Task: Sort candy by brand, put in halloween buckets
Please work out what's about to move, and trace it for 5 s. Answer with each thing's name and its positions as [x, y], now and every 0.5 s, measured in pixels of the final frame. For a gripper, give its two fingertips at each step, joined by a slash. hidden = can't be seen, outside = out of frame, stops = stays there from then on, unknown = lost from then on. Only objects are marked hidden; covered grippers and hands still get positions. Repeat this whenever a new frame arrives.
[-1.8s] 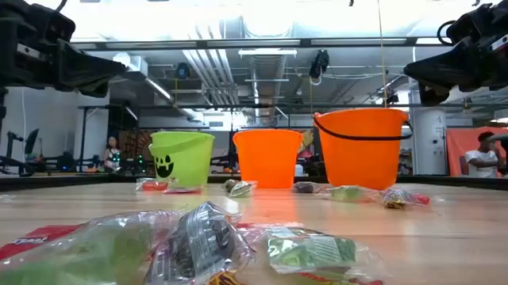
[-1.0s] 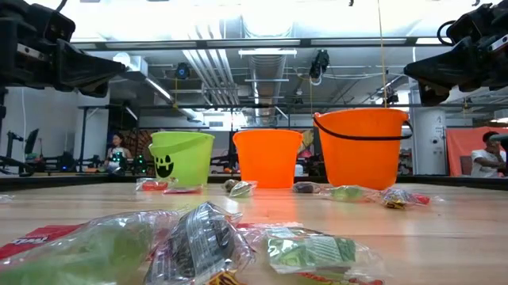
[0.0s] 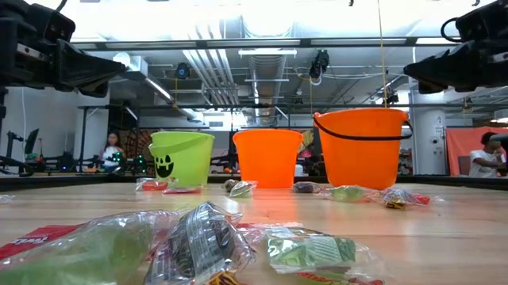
red licorice candy in clear wrapper: [183, 190] [183, 190] [183, 190] [183, 190] [183, 190] [183, 190] [183, 190] [183, 190] [185, 189] [185, 169] [183, 135]
robot's left gripper: [121, 69]/[121, 69] [121, 69]/[121, 69] [124, 54]/[124, 54] outside [173, 57]/[173, 57] [181, 125]/[181, 125] [185, 166]/[185, 166] [175, 179]/[190, 180] [179, 194]/[190, 196] [178, 176]/[179, 176] [190, 82]/[190, 82]
robot's right gripper: [408, 78]/[407, 78] [396, 26]/[395, 28] [375, 28]/[375, 29] [370, 30]/[371, 30] [367, 32]/[368, 32] stops

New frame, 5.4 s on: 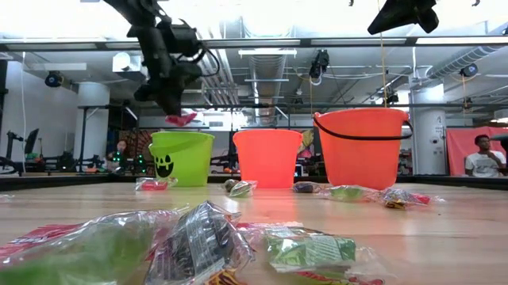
red hard candy in clear wrapper: [155, 184] [155, 184] [155, 184] [155, 184] [154, 183] [172, 154] [222, 119] [264, 99] hidden hidden hidden
robot's left gripper: [178, 120]/[178, 120] [174, 115]/[181, 112] [158, 101]/[159, 95] [152, 157]/[155, 157] [148, 184]/[151, 187] [147, 187]/[148, 187] [238, 76]/[238, 76] [261, 121]/[263, 119] [245, 77]/[248, 72] [186, 51]/[185, 43] [171, 22]/[172, 15]
robot's right gripper: [367, 33]/[368, 34] [367, 33]/[368, 34] [367, 33]/[367, 34] [367, 33]/[367, 34] [367, 33]/[367, 34] [367, 33]/[368, 34] [367, 34]/[368, 34] [367, 33]/[368, 34] [352, 10]/[353, 11] [286, 10]/[287, 11] [263, 68]/[263, 71]

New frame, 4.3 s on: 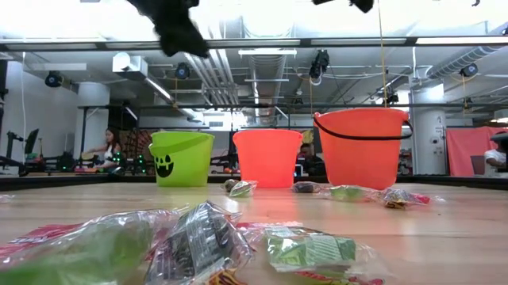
green candy in clear wrapper: [242, 188] [242, 188] [242, 188] [242, 188] [238, 189] [234, 63] [259, 99] [273, 121] stops
robot's left gripper: [205, 56]/[205, 50] [174, 40]/[174, 32] [161, 18]/[161, 10] [156, 25]/[156, 17] [156, 33]/[156, 26] [135, 88]/[136, 83] [187, 92]/[189, 88] [219, 96]/[222, 94] [213, 125]/[213, 125] [230, 138]/[227, 138] [235, 154]/[230, 156]
robot's right gripper: [310, 2]/[311, 3] [263, 36]/[264, 38] [257, 110]/[255, 116] [247, 187]/[248, 186] [238, 192]/[238, 191] [233, 57]/[234, 58] [256, 88]/[257, 88] [276, 126]/[276, 127] [268, 115]/[268, 116] [271, 113]/[271, 114] [272, 113]/[272, 115]

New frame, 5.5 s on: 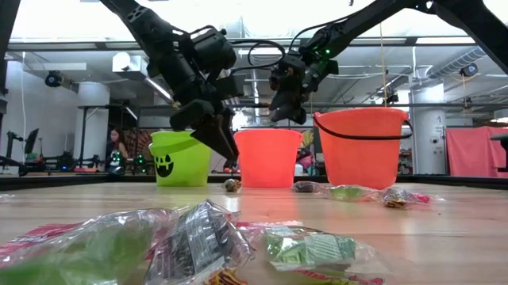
brown chocolate candy in clear wrapper: [231, 185] [231, 185] [232, 172] hidden hidden hidden [333, 79] hidden hidden hidden hidden
robot's left gripper: [237, 155]/[232, 158] [239, 173]/[229, 178] [228, 188]/[225, 189] [255, 50]/[255, 50] outside outside [223, 43]/[223, 31] [71, 98]/[78, 89] outside outside outside
robot's right gripper: [272, 109]/[273, 120] [275, 82]/[277, 93] [282, 56]/[286, 67] [280, 12]/[280, 24] outside outside [288, 39]/[289, 41] [342, 100]/[348, 102] [330, 100]/[337, 103] [310, 95]/[317, 99] [311, 95]/[316, 99]

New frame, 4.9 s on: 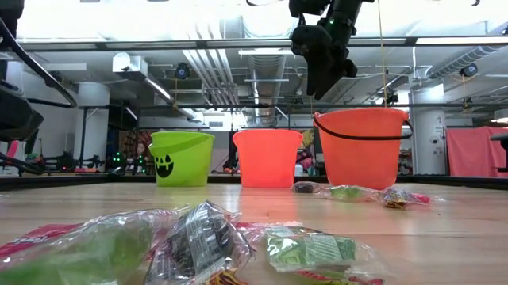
red licorice candy in clear wrapper: hidden hidden [162, 78] [171, 106] [182, 124] hidden hidden hidden hidden hidden hidden
green candy in clear wrapper: hidden hidden [56, 194] [56, 194] [56, 194] [56, 194] [56, 194] [56, 194] [57, 192] [121, 105] [217, 74]
robot's left gripper: outside [28, 115]/[28, 114] [148, 69]/[148, 69] [172, 120]/[172, 120] [176, 112]/[176, 112] [149, 102]/[154, 97] [85, 103]/[81, 90] [56, 179]/[53, 172] [62, 208]/[63, 202] [115, 116]/[115, 116] [228, 65]/[228, 65]
robot's right gripper: [310, 95]/[316, 99] [311, 95]/[316, 99] [310, 96]/[315, 99] [305, 94]/[311, 98] [305, 94]/[310, 98] [305, 94]/[310, 97] [300, 92]/[306, 96] [299, 91]/[305, 95] [300, 91]/[304, 95] [301, 91]/[303, 94] [307, 72]/[309, 77]

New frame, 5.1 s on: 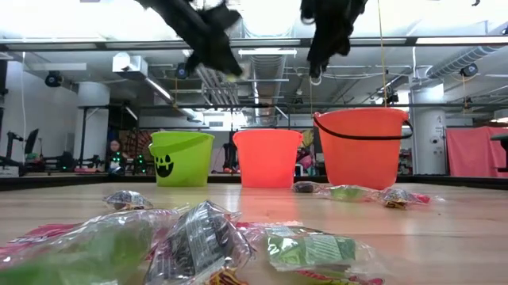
green candy in clear wrapper: [236, 74] [263, 115] hidden hidden hidden hidden hidden hidden hidden hidden hidden
brown chocolate candy in clear wrapper: [396, 198] [396, 198] [396, 198] [396, 198] [396, 196] [395, 194] [362, 102] hidden hidden hidden hidden
green candy in clear wrapper: [349, 193] [349, 193] [349, 193] [349, 193] [346, 193] [343, 192] [342, 192] [342, 192] [342, 192] [332, 171] [307, 117]
robot's left gripper: [242, 75]/[242, 75] [265, 116]/[266, 115] [259, 120]/[265, 116] [217, 59]/[218, 50] [168, 40]/[165, 25] [158, 53]/[156, 38] [164, 67]/[163, 53] [207, 71]/[211, 54] [273, 107]/[287, 88] [323, 191]/[351, 182] [328, 195]/[331, 195]
robot's right gripper: [309, 60]/[311, 66] [312, 44]/[314, 51] [314, 42]/[320, 51] [388, 41]/[406, 53] [401, 173]/[421, 175] [398, 201]/[408, 202] [361, 83]/[368, 87] [351, 99]/[356, 100] [357, 96]/[367, 99] [358, 78]/[367, 84] [360, 74]/[368, 80]

